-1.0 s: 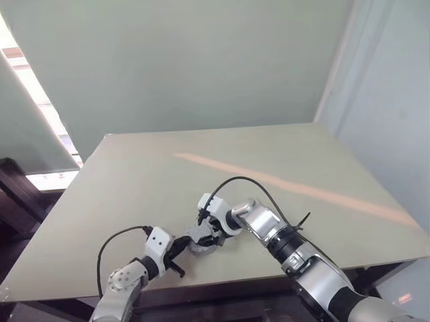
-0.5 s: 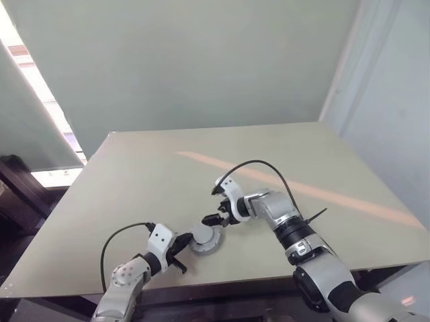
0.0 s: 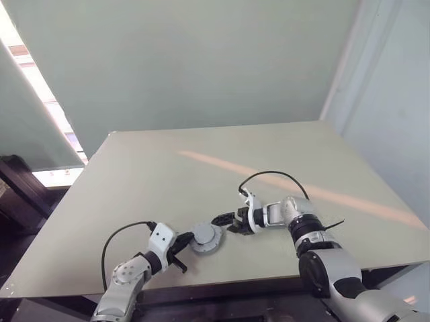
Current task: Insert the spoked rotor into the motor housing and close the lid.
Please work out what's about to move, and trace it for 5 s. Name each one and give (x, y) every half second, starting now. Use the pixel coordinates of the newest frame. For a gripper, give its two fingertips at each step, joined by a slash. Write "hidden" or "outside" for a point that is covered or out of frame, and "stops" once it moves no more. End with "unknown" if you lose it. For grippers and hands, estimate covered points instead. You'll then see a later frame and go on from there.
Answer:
round gray motor housing with lid: (205, 239) (205, 239) (204, 240) (201, 237) (199, 237) (197, 236) (195, 229) (191, 218) (187, 221) stops
left gripper: (192, 233)/(193, 235) (191, 233)/(193, 235) (190, 233)/(192, 235) (187, 235)/(189, 237) (171, 233)/(186, 240) (156, 224)/(170, 227) (163, 219)/(165, 218) (173, 217)/(175, 213) (183, 218)/(188, 208) (183, 215)/(186, 207) (182, 217)/(185, 209)
right gripper: (211, 222)/(226, 229) (210, 223)/(222, 235) (206, 229)/(218, 240) (209, 230)/(213, 235) (207, 231)/(211, 235) (207, 230)/(210, 235) (206, 222)/(210, 228) (204, 212)/(208, 219) (201, 214)/(205, 221) stops

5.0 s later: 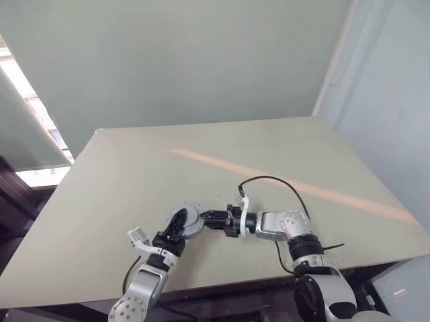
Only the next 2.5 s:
round gray motor housing with lid: (185, 221) (183, 219) (143, 215) (145, 216) (143, 217) (138, 223)
left gripper: (182, 217)/(185, 209) (178, 215)/(180, 207) (141, 211)/(142, 203) (145, 212)/(147, 205) (141, 213)/(145, 205) (138, 221)/(142, 213)
right gripper: (200, 215)/(204, 222) (198, 208)/(207, 219) (205, 210)/(191, 228) (205, 213)/(192, 236) stops

